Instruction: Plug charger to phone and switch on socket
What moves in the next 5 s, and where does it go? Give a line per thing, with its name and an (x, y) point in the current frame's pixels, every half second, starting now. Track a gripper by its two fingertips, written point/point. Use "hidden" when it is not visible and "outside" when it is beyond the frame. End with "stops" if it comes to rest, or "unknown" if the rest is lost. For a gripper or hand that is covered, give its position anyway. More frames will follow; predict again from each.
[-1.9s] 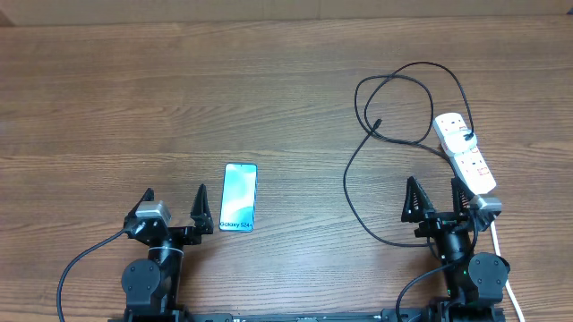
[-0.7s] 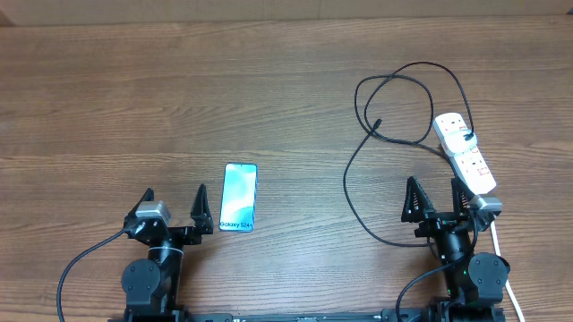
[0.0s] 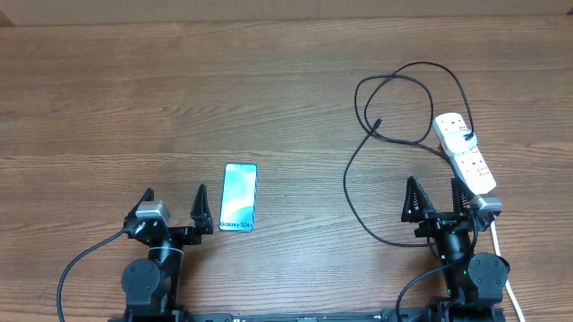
left gripper: (149, 189)/(202, 184) (149, 189)/(202, 184) (149, 189)/(202, 184) (149, 189)/(202, 184) (148, 193)/(203, 190) (155, 183)/(202, 185) (173, 153)/(198, 163) (186, 153)/(212, 160) (194, 173)/(239, 171) (202, 180)/(254, 176) (211, 179)/(261, 177)

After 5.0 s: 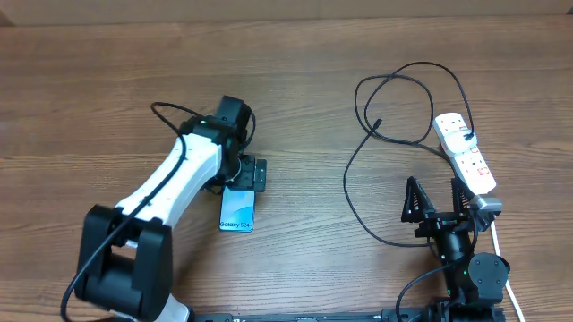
Galaxy smartphone with blue screen: (238, 197) (238, 197) (238, 197) (240, 193) (243, 187) (246, 183) (246, 183) (247, 185) (250, 188) (269, 186) (286, 171)
left gripper: (211, 179)/(261, 177) (211, 187)/(264, 187) (212, 189)/(262, 188) (217, 185)/(261, 184) (222, 182)/(261, 178) (221, 181)/(266, 172) (223, 180)/(264, 172) (224, 180)/(263, 171) (225, 180)/(263, 170) (246, 183)/(282, 173) (271, 175)/(296, 159)

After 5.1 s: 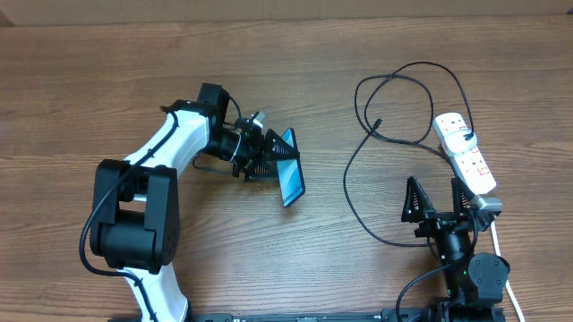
Galaxy smartphone with blue screen: (289, 167) (299, 156) stops
left gripper: (276, 173)/(298, 155) (294, 164)/(301, 140) stops
right gripper: (412, 177)/(456, 178) (412, 177)/(456, 178) (412, 177)/(456, 178) (412, 177)/(456, 178) (412, 177)/(456, 178) (412, 177)/(456, 178) (412, 177)/(456, 178) (391, 189)/(424, 181) (384, 195)/(422, 192) (371, 203)/(400, 174) (335, 186)/(376, 165)

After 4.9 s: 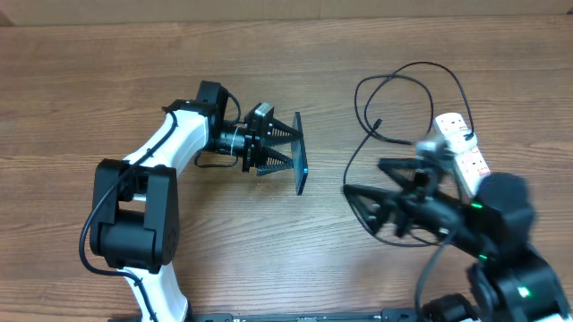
Galaxy smartphone with blue screen: (299, 153) (299, 153) (299, 153) (299, 153) (298, 152) (297, 152) (288, 159) (291, 157) (323, 149) (320, 148) (310, 146)
left gripper: (295, 164)/(301, 136) (295, 164)/(301, 136) (295, 164)/(301, 136) (294, 164)/(301, 136) (294, 163)/(300, 135) (293, 163)/(300, 135) (285, 168)/(301, 130) (281, 163)/(295, 124) (261, 133)/(270, 103) (211, 178)/(218, 171) (212, 210)/(216, 192)
right gripper: (344, 189)/(379, 164) (302, 177)/(365, 169) (284, 170)/(343, 169) (284, 166)/(319, 164) (289, 166)/(312, 164) (294, 165)/(304, 164) (286, 165)/(297, 166) (292, 164)/(302, 167) (321, 157)/(328, 165) (319, 155)/(325, 165) (311, 151)/(317, 163)

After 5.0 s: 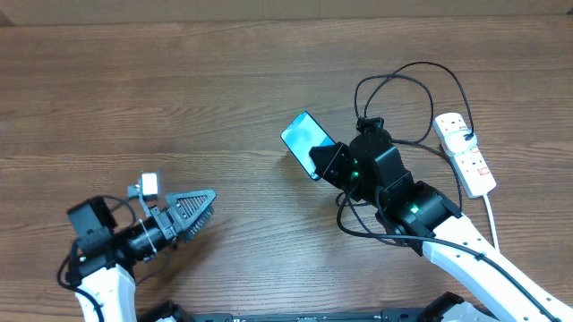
Galaxy smartphone with blue screen: (310, 146) (301, 151) (292, 156) (286, 159) (286, 157) (285, 161) (282, 168) (279, 174) (275, 186) (272, 198) (271, 199)
left gripper: (212, 210)/(216, 192) (235, 196)/(239, 171) (258, 182)/(263, 149) (273, 174)/(280, 138) (278, 174)/(287, 144) (279, 175)/(288, 152) (277, 178)/(285, 160) (276, 181)/(282, 168) (274, 187)/(280, 179) (273, 195)/(278, 191) (273, 197)/(278, 192)
right gripper: (311, 151)/(317, 163) (301, 156)/(309, 166) (292, 160)/(300, 169) (287, 162)/(296, 171) (288, 161)/(296, 170) (286, 160)/(298, 176) (283, 159)/(301, 186) (280, 158)/(304, 197) (301, 162)/(322, 192) (313, 165)/(333, 190) (313, 165)/(333, 190)

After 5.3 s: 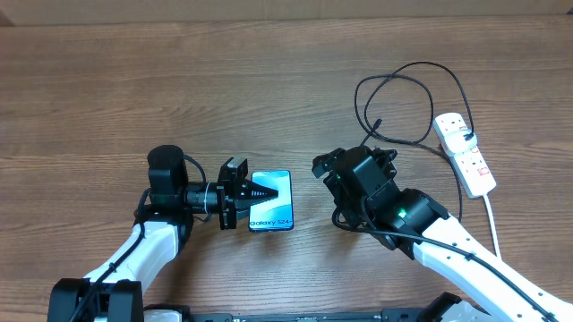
Galaxy smartphone with blue screen: (270, 200) (272, 194) (271, 188) stops
black charger cable: (407, 143) (407, 143) (407, 143) (407, 143) (407, 143) (407, 143) (407, 143) (408, 150) (410, 162) stops
left gripper: (273, 198)/(278, 193) (273, 190)/(278, 186) (272, 185)/(277, 180) (272, 183)/(276, 177) stops
right gripper: (313, 165)/(333, 190) (313, 163)/(333, 188) (346, 151)/(365, 171) (367, 135)/(383, 154) (370, 129)/(387, 143) (367, 128)/(387, 136) (368, 128)/(384, 131) (370, 147)/(380, 151) (361, 172)/(386, 183) (350, 164)/(393, 185) (347, 160)/(391, 182)

